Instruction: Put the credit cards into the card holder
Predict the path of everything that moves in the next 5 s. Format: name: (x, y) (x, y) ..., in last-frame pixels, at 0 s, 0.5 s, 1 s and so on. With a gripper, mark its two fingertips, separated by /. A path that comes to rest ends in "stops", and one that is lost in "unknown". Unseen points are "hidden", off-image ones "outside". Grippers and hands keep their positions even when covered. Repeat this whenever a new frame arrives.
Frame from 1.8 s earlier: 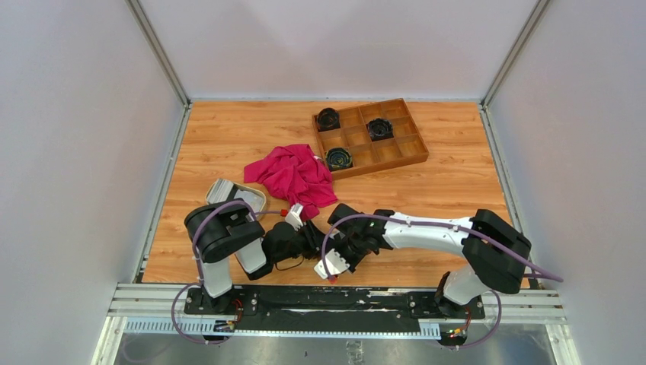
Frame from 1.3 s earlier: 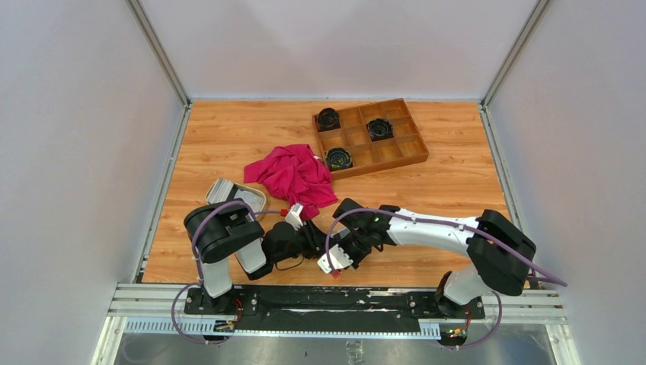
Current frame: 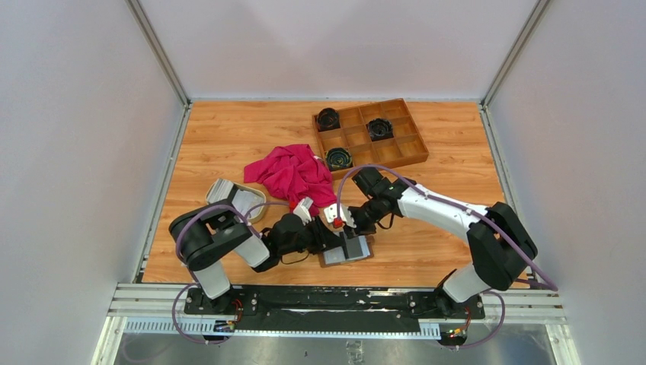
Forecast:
robot's left gripper: (342, 243)/(345, 241) (337, 243)/(340, 242) (330, 244)/(332, 243) (331, 244)/(332, 243) (330, 243)/(332, 243) (329, 242)/(332, 242) (321, 231)/(328, 231) (302, 239)/(317, 239) (298, 238)/(313, 236) (301, 237)/(314, 235) (301, 247)/(316, 243)
robot's right gripper: (348, 238)/(347, 236) (345, 242)/(345, 240) (339, 252)/(338, 251) (341, 250)/(340, 249) (347, 245)/(347, 244) (352, 236)/(351, 234) (358, 225)/(356, 215) (363, 224)/(361, 210) (369, 229)/(360, 215) (369, 228)/(362, 216) (371, 229)/(365, 219)

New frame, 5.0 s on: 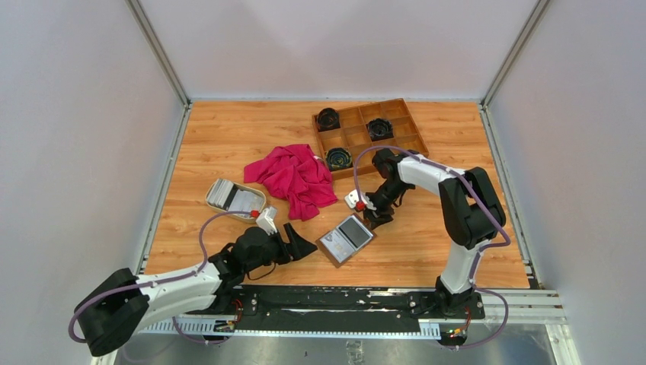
brown leather card holder: (346, 240) (346, 240) (344, 237) (341, 229) stops
robot's left gripper: (301, 249)/(316, 245) (308, 248)/(322, 244) (314, 246)/(326, 242) (316, 243)/(326, 241) (317, 241)/(325, 240) (309, 230)/(319, 230) (298, 225)/(313, 224) (299, 231)/(314, 230) stops
robot's right gripper: (371, 229)/(365, 219) (368, 227)/(363, 219) (364, 224)/(363, 222) (363, 217)/(363, 216) (366, 217)/(367, 210) (367, 196)/(370, 188) (361, 209)/(369, 202) (361, 216)/(368, 210) (366, 210)/(372, 204) (370, 209)/(375, 205) (372, 209)/(372, 209)

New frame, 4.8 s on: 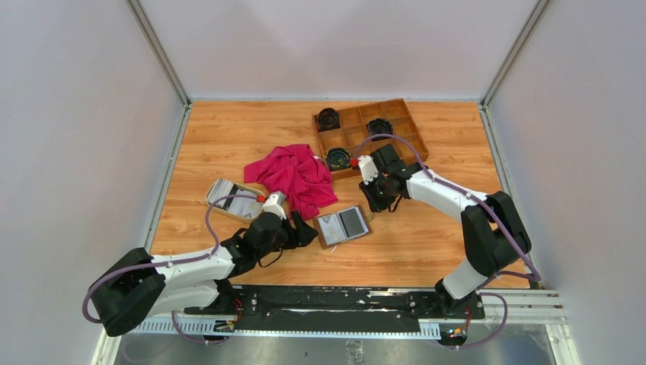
robot's left gripper: (302, 232)/(317, 230) (305, 232)/(319, 230) (312, 226)/(323, 224) (331, 220)/(337, 220) (348, 220)/(354, 219) (348, 218)/(351, 218) (348, 219)/(352, 219) (345, 221)/(348, 222) (340, 224)/(344, 225) (337, 222)/(342, 222) (321, 213)/(331, 217)
robot's right gripper: (372, 209)/(373, 208) (370, 210)/(370, 210) (368, 212)/(368, 212) (363, 213)/(363, 213) (360, 214)/(360, 214) (360, 212)/(360, 212) (362, 213)/(362, 213) (354, 222)/(354, 222) (347, 220)/(350, 217) (359, 203)/(361, 196) (362, 220)/(363, 196)

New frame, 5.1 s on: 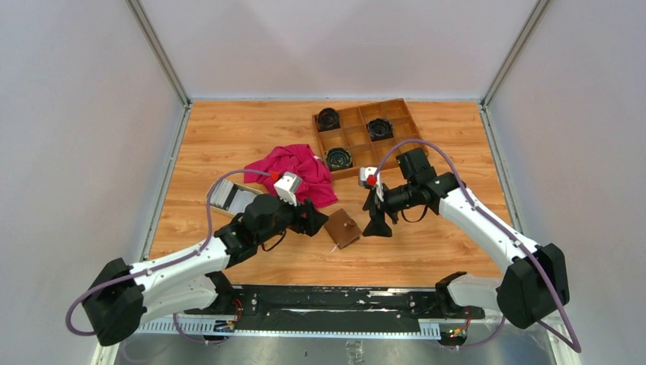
robot's left gripper: (309, 208)/(328, 216) (301, 212)/(321, 222) (313, 215)/(329, 223) (321, 218)/(333, 224) (323, 220)/(334, 225) (325, 222)/(334, 227) (325, 228)/(334, 231) (328, 230)/(335, 232) stops
robot's right gripper: (363, 233)/(363, 210) (357, 233)/(358, 211) (356, 231)/(359, 210) (346, 224)/(350, 210) (346, 224)/(349, 215) (349, 221)/(349, 220) (348, 222)/(348, 222) (348, 227)/(348, 227) (347, 229)/(347, 229) stops

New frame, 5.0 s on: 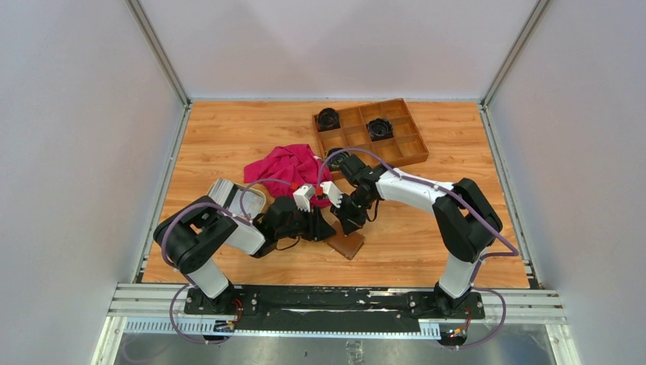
robot's left gripper: (330, 230)/(336, 232) (331, 230)/(336, 231) (326, 227)/(333, 229) (324, 246)/(331, 245) (331, 246)/(339, 242) (335, 244)/(341, 239) stops

